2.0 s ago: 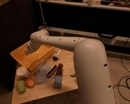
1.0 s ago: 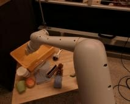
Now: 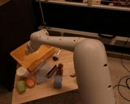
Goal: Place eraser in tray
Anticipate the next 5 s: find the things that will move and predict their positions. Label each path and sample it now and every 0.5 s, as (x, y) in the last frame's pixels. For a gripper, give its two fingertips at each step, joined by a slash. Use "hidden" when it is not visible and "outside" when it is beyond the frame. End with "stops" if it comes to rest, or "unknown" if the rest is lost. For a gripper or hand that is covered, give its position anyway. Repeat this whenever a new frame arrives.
robot's right gripper: (24, 55)/(31, 51) (24, 55)/(31, 51) (24, 53)/(31, 50) (30, 56)/(39, 53) (39, 61)/(48, 60) (39, 62)/(48, 60) (43, 67)/(51, 67) (48, 71)/(56, 71) (51, 70)/(56, 70) (47, 67)/(59, 70) (46, 67)/(59, 70)

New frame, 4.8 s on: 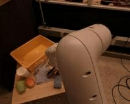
robot's right gripper: (46, 67)/(59, 70) (47, 66)/(59, 70) (46, 66)/(59, 69) (45, 66)/(58, 68) (45, 66)/(58, 68) (45, 67)/(58, 68) (46, 68)/(58, 69) (46, 68)/(59, 69) (47, 65)/(59, 68) (46, 65)/(58, 66) (45, 65)/(58, 66)

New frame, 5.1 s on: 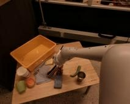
robot's right gripper: (46, 64)/(58, 65) (46, 63)/(55, 58) (47, 62)/(53, 56) (49, 67)/(52, 58) (50, 69)/(50, 58) (51, 71)/(48, 58) (54, 70)/(52, 58) (54, 72)/(51, 60) (51, 73)/(47, 62) (51, 75)/(46, 64) (49, 75)/(47, 69)

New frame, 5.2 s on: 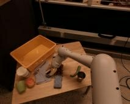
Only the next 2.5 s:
dark rectangular eraser: (51, 71) (52, 66) (56, 58) (51, 52) (42, 45) (37, 41)
robot's right gripper: (49, 74)/(47, 70) (49, 67)/(49, 66) (52, 59)/(52, 58) (48, 53)/(48, 52) (40, 44)/(39, 43) (32, 43)/(32, 42)

